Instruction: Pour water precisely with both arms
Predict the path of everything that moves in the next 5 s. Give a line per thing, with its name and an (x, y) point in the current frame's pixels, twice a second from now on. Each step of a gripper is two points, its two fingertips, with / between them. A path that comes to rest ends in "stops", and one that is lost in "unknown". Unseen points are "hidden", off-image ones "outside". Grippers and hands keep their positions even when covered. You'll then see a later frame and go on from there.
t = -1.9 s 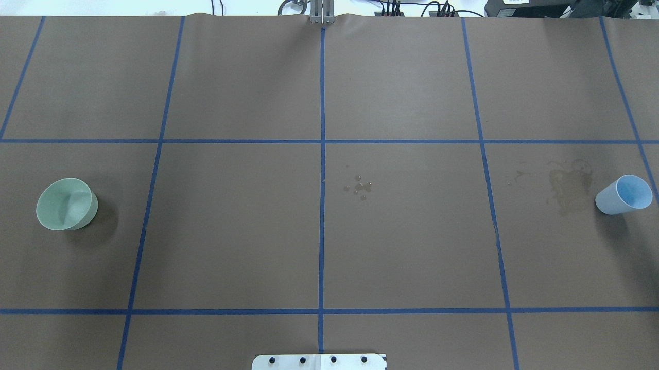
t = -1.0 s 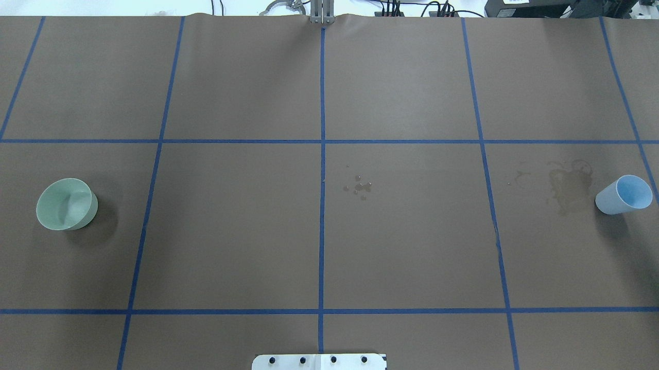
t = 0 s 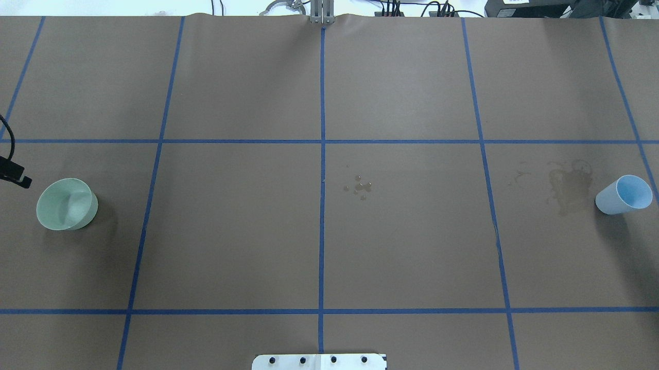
pale green bowl: (67, 205) (75, 201) (84, 197) (109, 192) (191, 182) (273, 171) (320, 167) stops
robot's left gripper: outside/(25, 184) (18, 195)/(50, 198) (41, 198)/(59, 200) (83, 189)/(84, 189) (192, 174)/(193, 174) (280, 172)/(281, 171) (302, 176)/(303, 176) (302, 177)/(303, 177) (300, 176)/(301, 176) stops

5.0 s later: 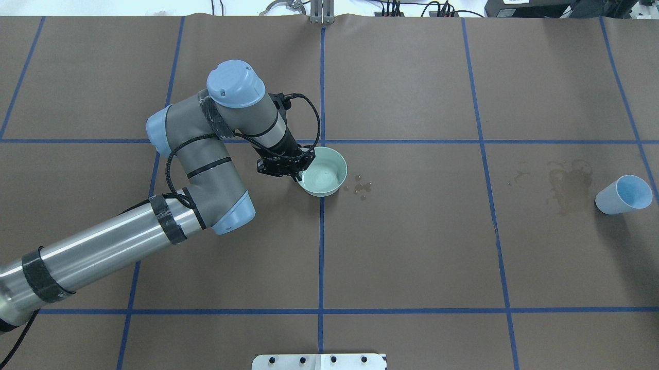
robot's left gripper: (296, 177)/(297, 177) (285, 178)/(311, 172) (267, 164)/(303, 153) (219, 169)/(256, 157) (207, 170)/(243, 157) stops
robot's right gripper: outside outside outside (650, 179)/outside (637, 191)/(658, 169) (634, 191)/(655, 168) (628, 192)/(647, 170) (620, 195)/(639, 173) (613, 198)/(633, 175) (613, 201)/(632, 178) (611, 204)/(630, 182)

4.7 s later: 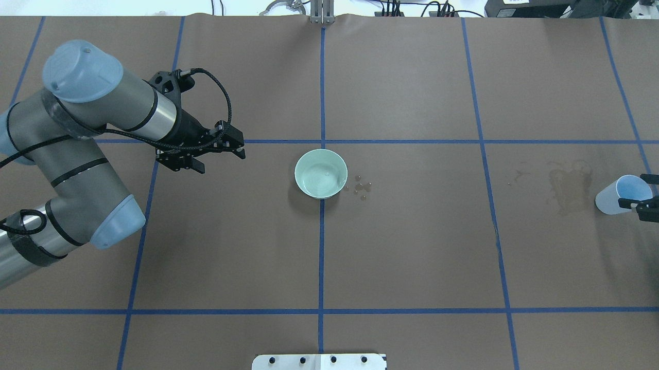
light blue cup: (624, 195) (624, 195) (624, 195) (622, 193) (605, 183) (569, 161) (499, 143) hidden hidden hidden hidden
robot's left gripper: (205, 168)/(241, 155) (204, 168)/(241, 154) (204, 168)/(241, 155) (204, 168)/(241, 155) (204, 165)/(241, 152) (196, 158)/(233, 144) (171, 152)/(209, 142) (147, 143)/(184, 132) (126, 138)/(163, 128) (120, 137)/(156, 127) (113, 136)/(150, 126)
robot's right gripper: (612, 202)/(632, 179) (609, 205)/(628, 183) (605, 203)/(624, 183) (599, 198)/(614, 181) (584, 186)/(597, 170) (544, 153)/(561, 137) (461, 151)/(480, 135) (372, 177)/(394, 157) (342, 180)/(361, 157) (335, 176)/(347, 149) (340, 178)/(346, 149)

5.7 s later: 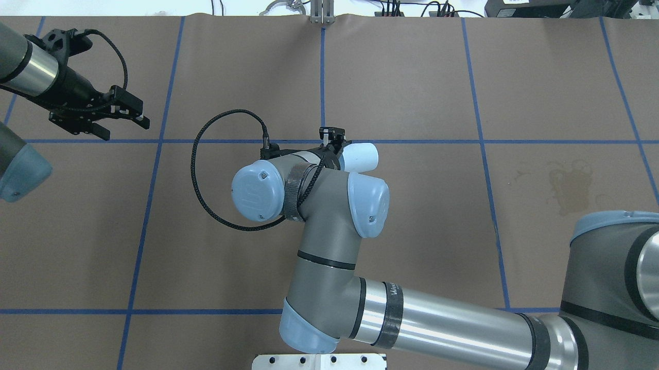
light blue cup: (353, 158) (353, 150) (353, 141) (352, 134) (362, 143) hidden (465, 155) (508, 154) (544, 164) (569, 175) (554, 187)
robot's left gripper: (110, 136)/(147, 126) (108, 137)/(145, 127) (103, 139)/(140, 128) (101, 139)/(137, 128) (99, 137)/(136, 127) (100, 137)/(136, 126) (100, 136)/(136, 126) (99, 136)/(136, 125) (97, 138)/(134, 127) stops
robot's right gripper: (343, 174)/(343, 144) (348, 168)/(341, 139) (349, 157)/(336, 130) (351, 148)/(334, 122) (346, 153)/(339, 124) (379, 163)/(394, 136) (424, 162)/(452, 144) (486, 155)/(517, 145) (524, 165)/(552, 160) (550, 171)/(575, 168) (534, 185)/(559, 181)

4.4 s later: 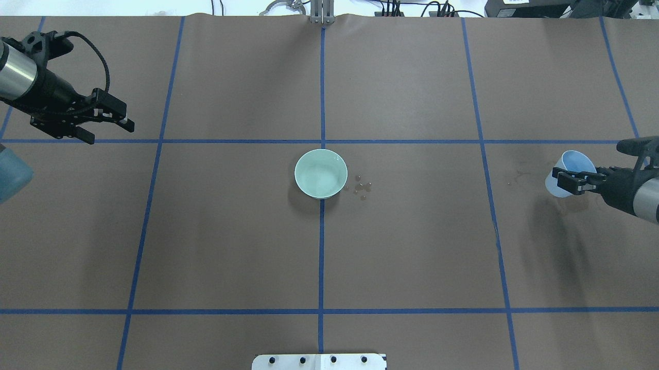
light blue cup: (570, 174) (556, 186) (554, 191) (555, 196) (561, 200) stops
robot's left gripper: (95, 139)/(132, 129) (95, 140)/(132, 129) (95, 140)/(132, 129) (95, 140)/(132, 129) (100, 139)/(137, 129) (113, 138)/(150, 128) (158, 150)/(196, 140) (220, 162)/(257, 151) (256, 171)/(292, 162) (275, 182)/(306, 176) (292, 182)/(296, 181)
robot's right gripper: (548, 171)/(574, 168) (536, 183)/(560, 179) (532, 191)/(557, 187) (534, 194)/(559, 190) (537, 198)/(570, 192) (546, 204)/(581, 197) (554, 202)/(588, 195) (591, 176)/(624, 171) (627, 150)/outside outside outside

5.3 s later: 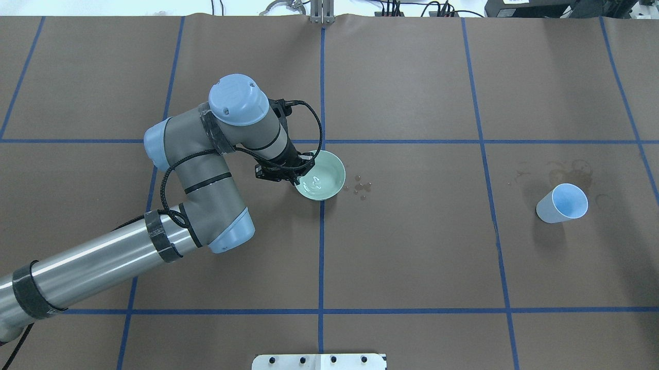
pale green bowl: (319, 176) (253, 150) (139, 160) (74, 172) (66, 176) (58, 181) stops
robot's left gripper: (292, 172)/(292, 172) (219, 153)/(219, 153) (100, 165)/(101, 165) (36, 172)/(36, 172) (26, 174)/(33, 175) outside/(21, 148) outside outside outside outside outside

